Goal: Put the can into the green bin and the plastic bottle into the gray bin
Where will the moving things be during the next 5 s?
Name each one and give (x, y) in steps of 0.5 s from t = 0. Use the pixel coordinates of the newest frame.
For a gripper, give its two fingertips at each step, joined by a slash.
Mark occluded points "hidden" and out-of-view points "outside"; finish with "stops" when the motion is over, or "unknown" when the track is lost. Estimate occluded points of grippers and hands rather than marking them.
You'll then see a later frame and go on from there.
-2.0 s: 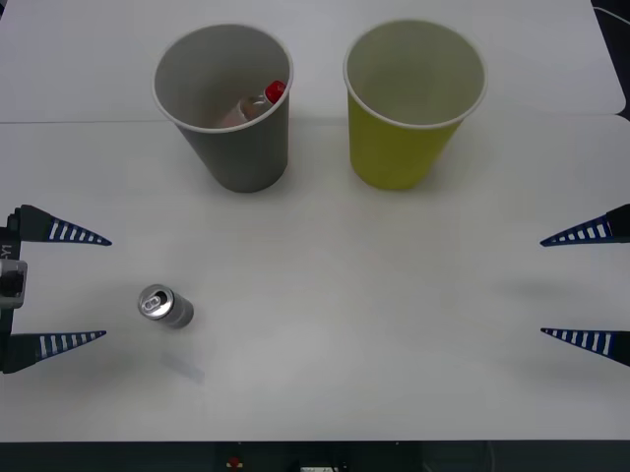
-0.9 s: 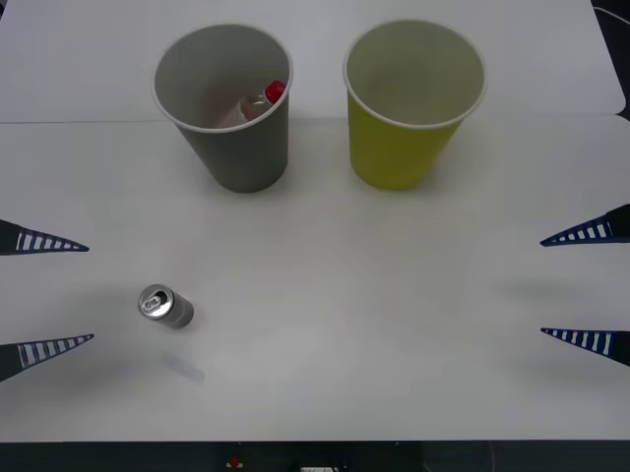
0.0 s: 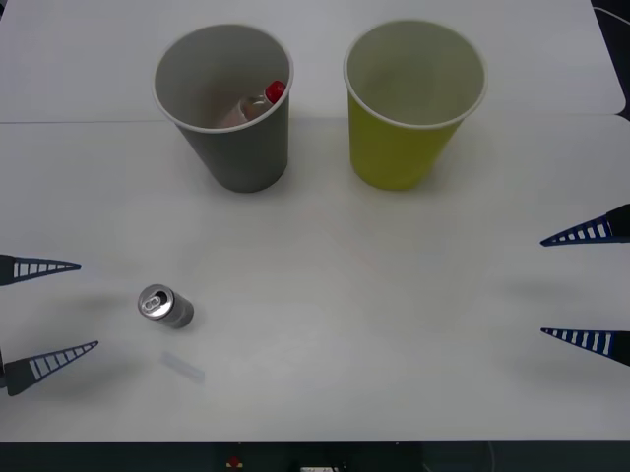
silver drink can: (165, 306) (165, 306) (165, 306) (165, 306) (166, 307) (171, 309) (178, 303) (191, 293) (224, 278) (254, 238) (283, 190)
robot's left gripper: (94, 343)/(77, 274) (115, 349)/(94, 286) (146, 348)/(122, 292) (182, 341)/(156, 289) (202, 329)/(177, 284) (193, 309)/(190, 303) (199, 304)/(197, 300) (206, 295)/(205, 291) (246, 282)/(244, 279) (284, 258)/(281, 254) (322, 205)/(319, 202)

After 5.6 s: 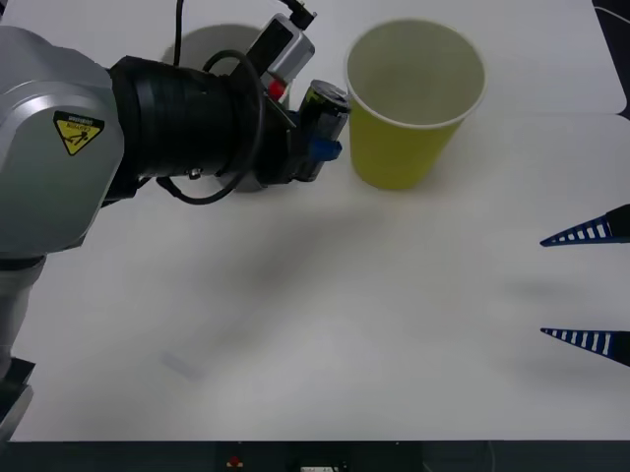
silver drink can: (318, 131) (383, 62) (426, 38) (434, 46) (422, 86) (411, 124) stops
robot's left gripper: (330, 135)/(326, 131) (387, 67)/(383, 64) (430, 42)/(426, 40) (445, 50)/(418, 32) (434, 52)/(381, 5) (366, 82)/(328, 25) (310, 124)/(285, 54) (272, 173)/(254, 96) (228, 225)/(218, 145) (191, 258)/(182, 176) (174, 273)/(165, 191)

